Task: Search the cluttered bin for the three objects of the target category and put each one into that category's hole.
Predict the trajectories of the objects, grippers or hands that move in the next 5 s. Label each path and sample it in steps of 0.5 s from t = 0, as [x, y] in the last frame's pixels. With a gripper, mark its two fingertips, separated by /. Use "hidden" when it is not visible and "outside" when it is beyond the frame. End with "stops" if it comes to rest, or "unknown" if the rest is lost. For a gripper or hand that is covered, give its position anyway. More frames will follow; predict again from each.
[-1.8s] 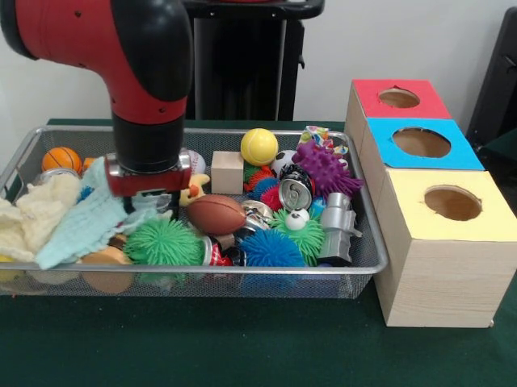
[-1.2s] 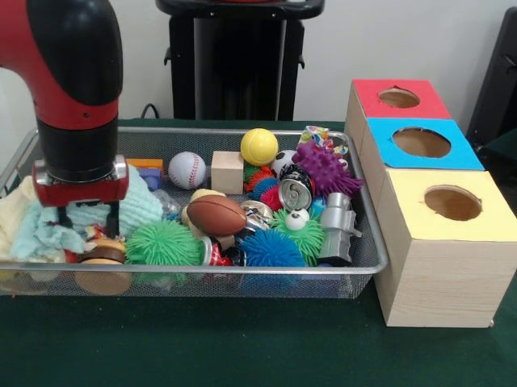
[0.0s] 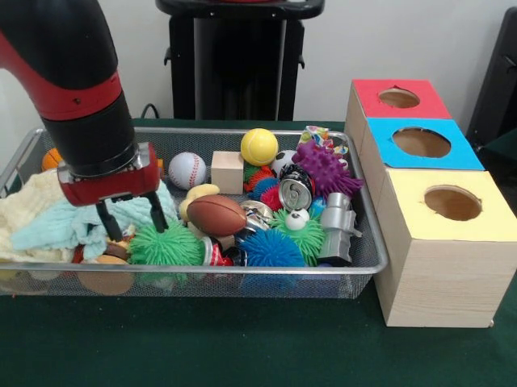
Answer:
light blue cloth: [97, 216] [99, 214] [101, 212] [102, 211] [102, 211] [102, 211] [104, 209] stops
brown toy football: [217, 214] [217, 214] [217, 215] [221, 215] [216, 210] [200, 195] [210, 209] [212, 212] stops
gripper: [150, 235]/[117, 243] [181, 219]/[149, 228] [198, 211]/[167, 221] [216, 208]/[186, 218] [209, 202]/[178, 211] [168, 181]/[138, 187] [173, 162]/[144, 169] [200, 147]/[173, 155] [208, 165]/[181, 172] [193, 209]/[165, 216] [198, 208]/[170, 216]

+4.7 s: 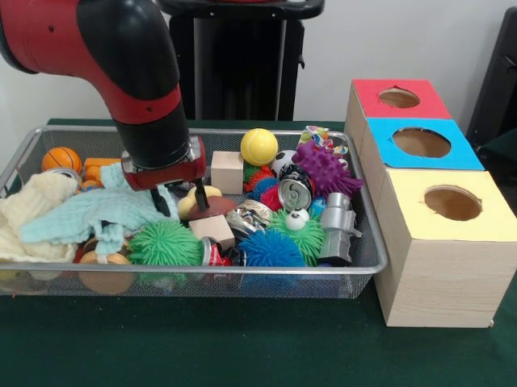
gripper: [195, 211]/[166, 218] [200, 205]/[172, 212] [201, 204]/[173, 211] [204, 197]/[177, 205] [235, 163]/[207, 173] [241, 162]/[213, 171] [231, 182]/[205, 190] [222, 172]/[196, 181] [215, 156]/[190, 164] [194, 163]/[169, 170] [188, 179]/[163, 185]

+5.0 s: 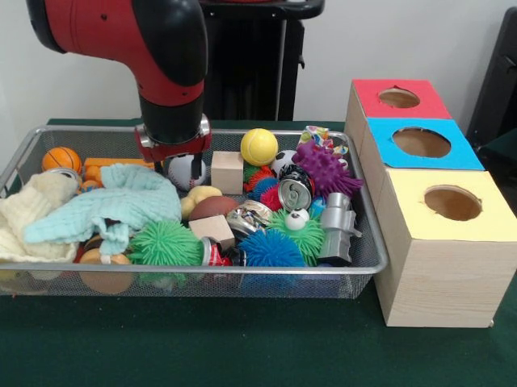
yellow plush toy: [199, 202] [199, 202] [199, 202] [198, 202] [197, 200] [191, 196] [189, 195] [190, 195] [191, 195] [191, 195] [202, 195]
gripper: [187, 179]/[162, 186] [201, 169]/[176, 176] [201, 171]/[177, 177] [194, 185]/[169, 191] [187, 190]/[162, 196] [175, 193]/[151, 199] [162, 203]/[137, 209] [162, 209]/[137, 215] [161, 209]/[136, 215] [148, 213]/[148, 213] [155, 213]/[155, 213]

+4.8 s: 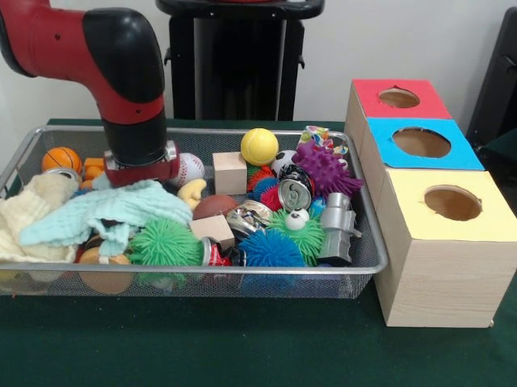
light blue cloth: [110, 213] [124, 211] [131, 212] [138, 211] [157, 198] [164, 192] [158, 191] [157, 191] [157, 191] [157, 191] [161, 190]
brown toy football: [217, 210] [238, 210] [237, 195] [243, 198] [230, 199] [227, 200] [226, 204] stops
yellow plush toy: [191, 195] [217, 194] hidden hidden hidden hidden hidden hidden hidden hidden hidden
crushed gold can: [249, 219] [263, 220] [270, 207] [275, 208] [263, 209] stops
crushed black can: [296, 188] [295, 189] [287, 197] stops
gripper: [150, 213]/[150, 213] [191, 209]/[191, 209] [227, 202]/[227, 202] [240, 203]/[240, 203] [259, 184]/[259, 184] [265, 129]/[265, 129] [246, 121]/[246, 121] [227, 124]/[227, 124] [200, 139]/[173, 146] [144, 170]/[113, 174] [103, 193]/[71, 197]

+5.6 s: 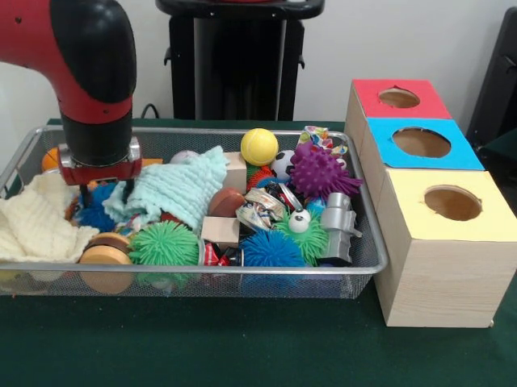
light blue cloth: [170, 189] [189, 186] [213, 183] [232, 180] [244, 176] [248, 172] [241, 171] stops
brown toy football: [226, 205] [230, 205] [237, 207] [241, 210] [240, 209] stops
crushed gold can: [260, 210] [262, 211] stops
red and green plush toy: [174, 219] [185, 216] [196, 210] [207, 199] [219, 185] [223, 177] [212, 185] stops
gripper: [117, 208]/[88, 213] [159, 194]/[132, 200] [201, 185]/[175, 192] [230, 173]/[207, 180] [266, 163]/[244, 172] [282, 156]/[259, 165] [265, 129]/[240, 138] [240, 110]/[213, 118] [196, 114]/[167, 120] [137, 165]/[105, 168] [113, 211]/[80, 213]

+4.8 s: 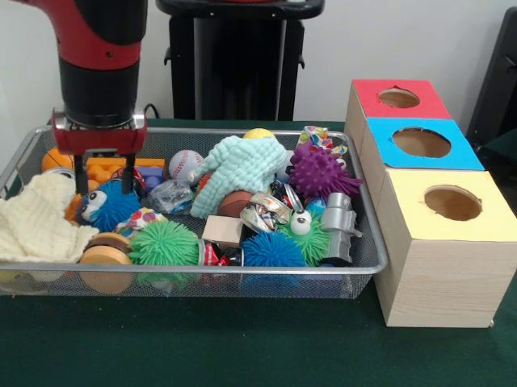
crushed clear plastic bottle: [170, 197] [171, 197] [173, 196] [171, 197] [171, 197] [173, 197] [179, 196] [182, 195] [177, 194] stops
gripper: [121, 186]/[88, 188] [117, 214]/[86, 218] [143, 214]/[113, 219] [152, 199]/[123, 205] [152, 198]/[123, 203] [162, 197]/[135, 203] [185, 188]/[160, 195] [192, 187]/[167, 194] [190, 190]/[165, 198] [177, 203]/[151, 211] [160, 213]/[160, 213]

